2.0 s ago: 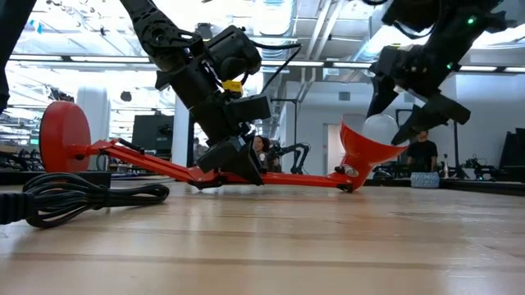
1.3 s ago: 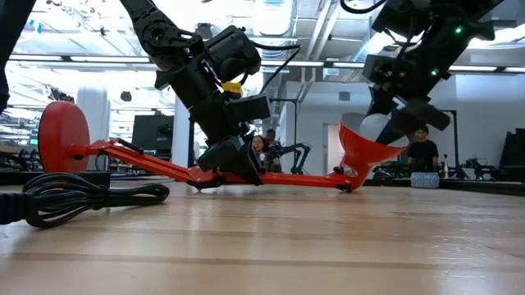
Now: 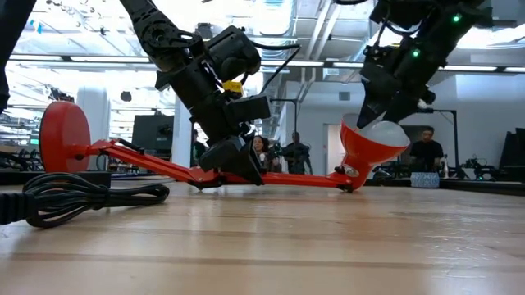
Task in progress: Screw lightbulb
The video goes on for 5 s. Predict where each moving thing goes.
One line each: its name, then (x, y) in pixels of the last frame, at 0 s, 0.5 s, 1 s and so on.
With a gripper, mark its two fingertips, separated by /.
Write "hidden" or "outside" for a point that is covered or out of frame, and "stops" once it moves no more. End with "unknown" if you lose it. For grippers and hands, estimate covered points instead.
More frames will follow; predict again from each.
right gripper: (359, 127)/(384, 124) (372, 117)/(389, 114) (373, 139)/(384, 134) (377, 142)/(387, 136) (386, 140)/(392, 134) (378, 136)/(395, 131) (370, 131)/(399, 128) (364, 138)/(406, 134) (372, 141)/(408, 134) (362, 128)/(397, 115) (365, 130)/(397, 116)

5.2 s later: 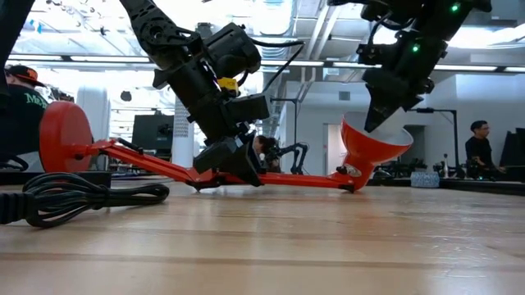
white lightbulb: (381, 133) (382, 134) (381, 133) (380, 133) (388, 137) (393, 139) (393, 139) (393, 139) (393, 139) (391, 118) (379, 66)
left gripper: (258, 186)/(263, 177) (262, 185)/(267, 177) (262, 185)/(267, 177) (262, 185)/(267, 177) (264, 185)/(268, 177) (265, 185)/(269, 177) (265, 185)/(269, 177) (265, 185)/(269, 177) (265, 185)/(269, 177) (262, 184)/(267, 177) (280, 102)/(283, 98)
right gripper: (367, 132)/(396, 116) (367, 135)/(395, 119) (364, 133)/(398, 124) (361, 132)/(400, 129) (356, 127)/(394, 126) (369, 115)/(391, 111) (379, 103)/(389, 98) (382, 138)/(402, 130) (381, 138)/(406, 128) (385, 112)/(416, 105) (383, 52)/(412, 57)

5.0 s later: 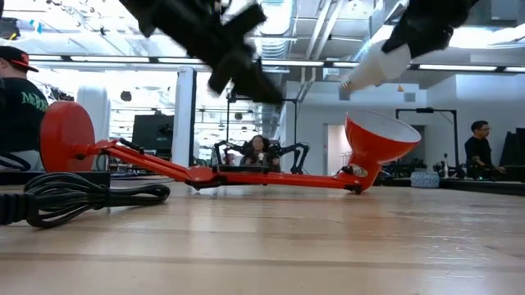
white lightbulb: (379, 66) (367, 55) (355, 48) (342, 41) (331, 51) (331, 51) (336, 40) (340, 29) (343, 22) stops
left gripper: (280, 102)/(283, 98) (310, 51)/(308, 34) (316, 66)/(307, 45) (322, 80)/(306, 57) (321, 82)/(306, 60) (318, 82)/(307, 65) (323, 74)/(311, 59) (327, 67)/(315, 53) (331, 60)/(318, 48) stops
right gripper: (383, 52)/(412, 57) (374, 39)/(402, 49) (362, 31)/(389, 47) (349, 23)/(376, 44) (340, 35)/(367, 53) (340, 36)/(367, 53) (343, 25)/(371, 40) (345, 15)/(376, 27) (346, 9)/(377, 20) stops

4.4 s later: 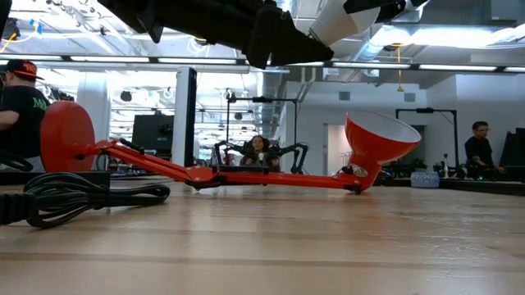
white lightbulb: (344, 20) (344, 20) (344, 20) (345, 27) (399, 80) (400, 94) (400, 105) (399, 112) (396, 111) (386, 115) (386, 130)
left gripper: (332, 56)/(320, 45) (332, 56)/(320, 45) (331, 57)/(320, 46) (326, 69)/(317, 55) (291, 138)/(293, 133) (278, 161)/(283, 152) (275, 179)/(280, 166) (283, 189)/(285, 172) (282, 193)/(286, 180) (285, 188)/(289, 179) (291, 180)/(295, 171)
right gripper: (345, 11)/(376, 21) (345, 10)/(376, 21) (345, 10)/(377, 20) (349, 19)/(383, 25) (399, 80)/(410, 51) (396, 97)/(410, 70) (395, 111)/(409, 87) (395, 120)/(409, 97) (391, 115)/(407, 94) (375, 114)/(402, 99) (375, 130)/(405, 115)

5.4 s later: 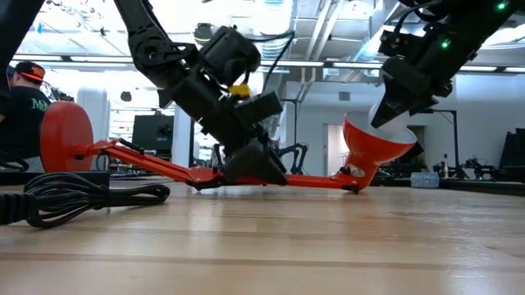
white lightbulb: (385, 129) (383, 131) (381, 133) (378, 136) (376, 136) (378, 138) (383, 141) (386, 141) (386, 141) (387, 135) (385, 102)
left gripper: (285, 184)/(285, 171) (281, 187)/(280, 173) (278, 189)/(276, 175) (278, 189)/(276, 175) (277, 189)/(276, 175) (276, 190)/(276, 175) (276, 190)/(276, 175) (276, 190)/(276, 175) (276, 190)/(276, 175) (278, 183)/(279, 168) (291, 146)/(292, 132)
right gripper: (373, 127)/(405, 114) (371, 130)/(404, 117) (367, 132)/(402, 123) (362, 133)/(400, 131) (359, 132)/(396, 138) (355, 130)/(397, 139) (358, 121)/(399, 128) (369, 111)/(400, 117) (371, 123)/(409, 129) (369, 134)/(413, 136) (371, 98)/(413, 102)

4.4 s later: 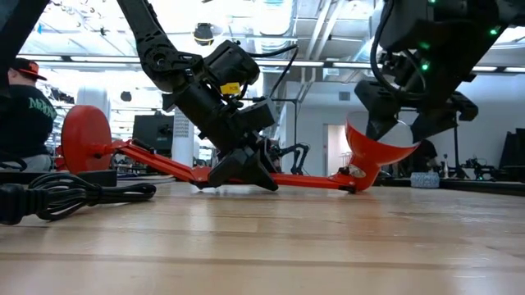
white lightbulb: (387, 142) (385, 109) (383, 76) (373, 51) (355, 32) (345, 26) (342, 26) (342, 26) (342, 25) (343, 24) (344, 19)
left gripper: (276, 190)/(276, 175) (289, 153)/(289, 140) (302, 116)/(302, 104) (319, 72)/(319, 56) (320, 65)/(314, 47) (321, 60)/(309, 40) (323, 59)/(309, 39) (323, 58)/(310, 39) (323, 58)/(310, 40) (323, 57)/(311, 41) (326, 51)/(313, 37)
right gripper: (369, 141)/(413, 143) (371, 105)/(413, 109) (372, 69)/(413, 76) (363, 38)/(404, 54) (346, 16)/(385, 42) (339, 6)/(374, 36) (335, 8)/(371, 37) (339, 7)/(374, 35) (344, 5)/(377, 31) (355, 15)/(381, 20) (343, 20)/(381, 14)

